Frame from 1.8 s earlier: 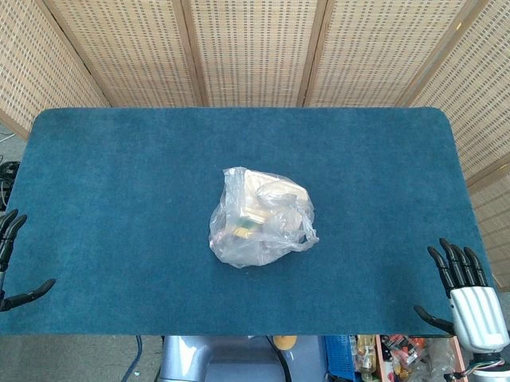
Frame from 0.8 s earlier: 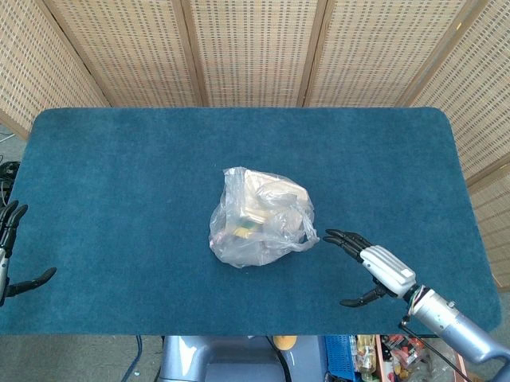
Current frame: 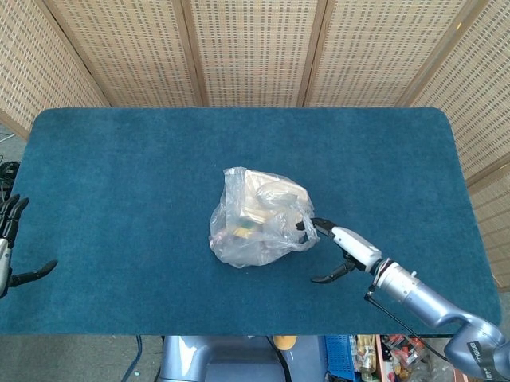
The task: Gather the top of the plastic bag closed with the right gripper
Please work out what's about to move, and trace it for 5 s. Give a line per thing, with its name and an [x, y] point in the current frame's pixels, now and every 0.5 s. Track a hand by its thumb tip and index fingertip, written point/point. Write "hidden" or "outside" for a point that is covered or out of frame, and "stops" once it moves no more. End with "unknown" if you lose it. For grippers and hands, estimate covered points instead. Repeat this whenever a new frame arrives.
right robot hand: [312, 279]/[297, 227] [293, 271]/[278, 228] [284, 257]/[269, 228] [285, 248]/[276, 230] [287, 251]/[279, 233] [304, 266]/[297, 240] [294, 268]/[289, 242] [276, 262]/[273, 245] [266, 244]/[262, 241] [264, 222]/[254, 223] [256, 213]/[241, 211]

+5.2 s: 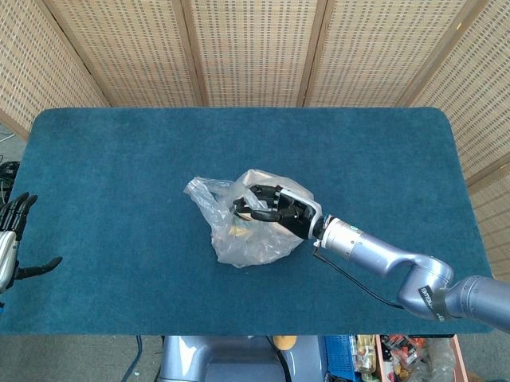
left robot hand: [61, 258]/[37, 196] [62, 255]/[39, 193] [70, 243]/[49, 182] [102, 223]/[97, 165] [151, 209]/[163, 161] [200, 194]/[221, 150] [222, 198]/[246, 162] [229, 207]/[247, 186] [227, 201]/[241, 176] [214, 204]/[231, 181] [227, 207]/[246, 183]
right robot hand: [251, 213]/[235, 208] [238, 225]/[223, 218] [255, 232]/[243, 231] [279, 243]/[270, 240] [291, 246]/[282, 243] [291, 251]/[284, 247] [290, 256]/[283, 251] [290, 260]/[284, 255] [294, 248]/[288, 244] [289, 232]/[281, 224] [281, 230]/[272, 215]

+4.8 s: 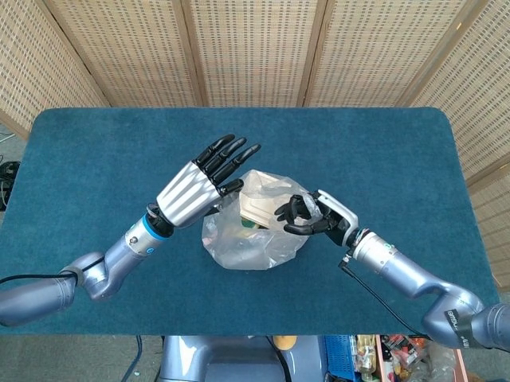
left robot hand: [223, 207]/[241, 184] [234, 208]/[255, 183] [249, 210]/[269, 185] [259, 211]/[281, 186] [268, 209]/[287, 187] [271, 206]/[289, 186] [270, 205]/[288, 185] [269, 202]/[285, 188] [266, 201]/[282, 188] [262, 198]/[287, 151] [255, 200]/[277, 136]
right robot hand: [284, 228]/[276, 213] [275, 234]/[264, 219] [269, 234]/[262, 209] [267, 235]/[261, 211] [267, 234]/[258, 214] [267, 234]/[252, 219] [269, 236]/[254, 223] [271, 235]/[252, 223] [274, 234]/[254, 226] [277, 232]/[258, 228] [279, 224]/[263, 221]

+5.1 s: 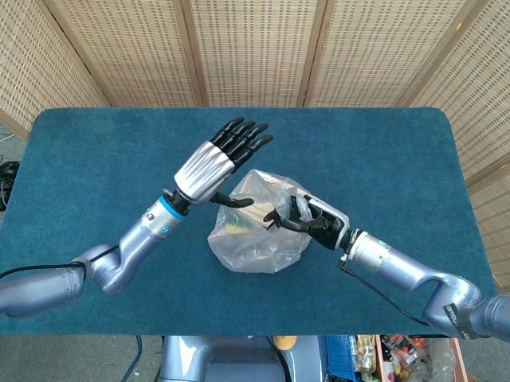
translucent plastic bag with food containers: [260, 223] [259, 223] [260, 223] [265, 222] [269, 222] [269, 217] [269, 215] [269, 216] [269, 216] [269, 214] [269, 210]
left robot hand: [253, 201]/[273, 137] [211, 185]/[223, 120] [172, 176]/[176, 111] [144, 179]/[142, 115] [97, 203]/[77, 139] [74, 225]/[44, 165] [72, 231]/[41, 172] stops
right robot hand: [280, 222]/[265, 220] [272, 217]/[264, 219] [263, 211]/[263, 216] [259, 209]/[273, 187] [255, 211]/[271, 180] [253, 196]/[272, 168] [244, 185]/[260, 166] [247, 183]/[259, 173] [253, 179]/[265, 172] [252, 174]/[265, 166] [242, 161]/[256, 155]

